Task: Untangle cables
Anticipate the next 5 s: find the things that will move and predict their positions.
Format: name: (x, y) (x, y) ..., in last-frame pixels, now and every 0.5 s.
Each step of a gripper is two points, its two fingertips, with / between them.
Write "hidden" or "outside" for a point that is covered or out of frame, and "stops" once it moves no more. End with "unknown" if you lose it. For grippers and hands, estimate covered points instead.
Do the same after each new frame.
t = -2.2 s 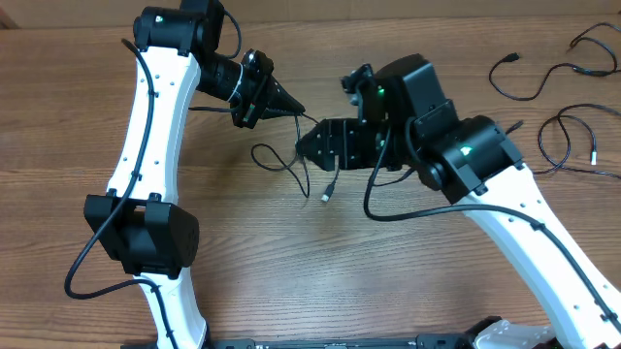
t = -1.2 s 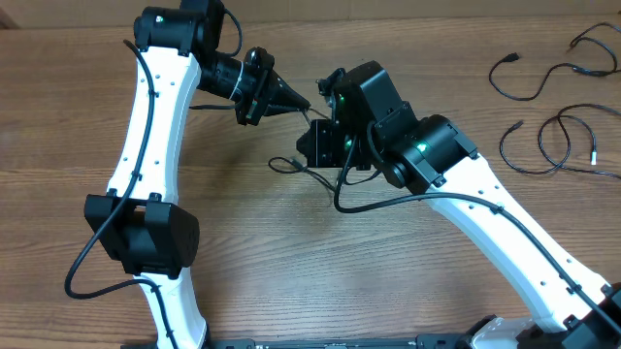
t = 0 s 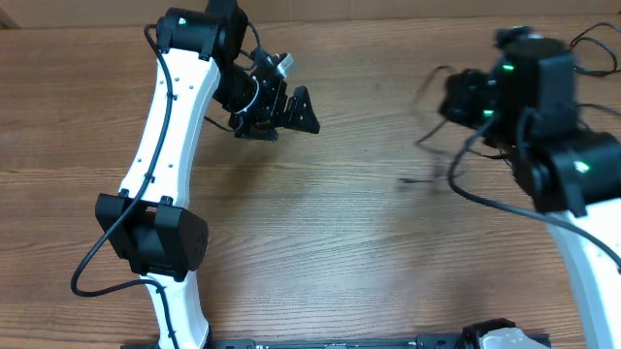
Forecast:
thin black USB cable: (434, 131) (527, 111) hidden hidden hidden (608, 259) (607, 245) (602, 231) (595, 222) (591, 216) (587, 213)
robot's left gripper: (277, 137)/(317, 129) (249, 126)/(295, 127) (243, 125)/(289, 128) stops
robot's right gripper: (456, 84)/(456, 84) (589, 69)/(589, 69) outside outside outside outside outside outside (579, 198)/(582, 205) (568, 180)/(578, 213) (556, 186)/(556, 186)

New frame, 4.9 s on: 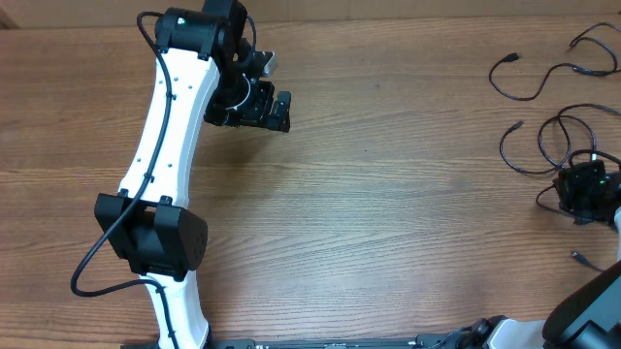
robot's right gripper: (556, 184)/(556, 184) (555, 180)/(561, 203) (572, 156)/(585, 204) (508, 138)/(537, 174) (454, 168)/(498, 181) (461, 216)/(511, 225) (458, 229)/(508, 240) (459, 218)/(512, 224) (445, 201)/(493, 198) (446, 196)/(495, 188) (449, 194)/(498, 189)

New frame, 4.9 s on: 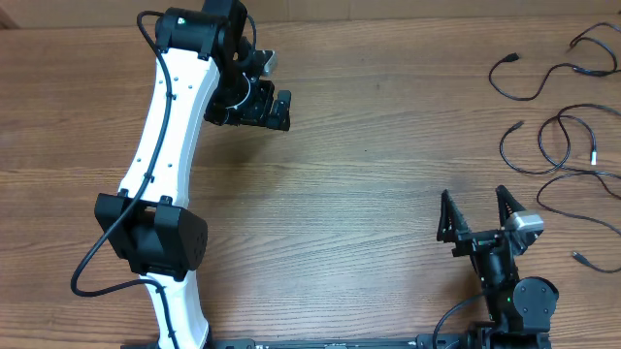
robot's left gripper: (242, 123)/(288, 127) (242, 123)/(288, 127) (242, 123)/(288, 127) (242, 123)/(288, 127) (242, 123)/(288, 127) (242, 123)/(288, 127) (242, 123)/(288, 127) (239, 127)/(286, 131) (236, 134)/(283, 138) (228, 131)/(277, 141) (196, 181)/(249, 194)
robot's right gripper: (448, 193)/(497, 188) (451, 195)/(503, 192) (455, 194)/(508, 193) stops

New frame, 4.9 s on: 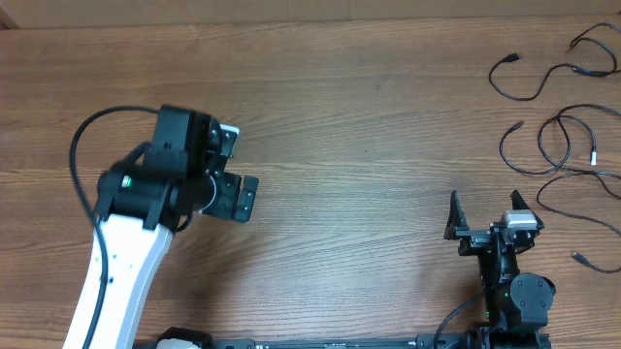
robot's left gripper: (199, 184)/(251, 196) (200, 195)/(250, 207) (191, 188)/(245, 201) (172, 196)/(232, 210) (158, 221)/(221, 236) (161, 232)/(223, 246) (171, 241)/(227, 250) (150, 235)/(210, 237) (153, 204)/(212, 206) (154, 197)/(210, 195) (150, 208)/(203, 201)

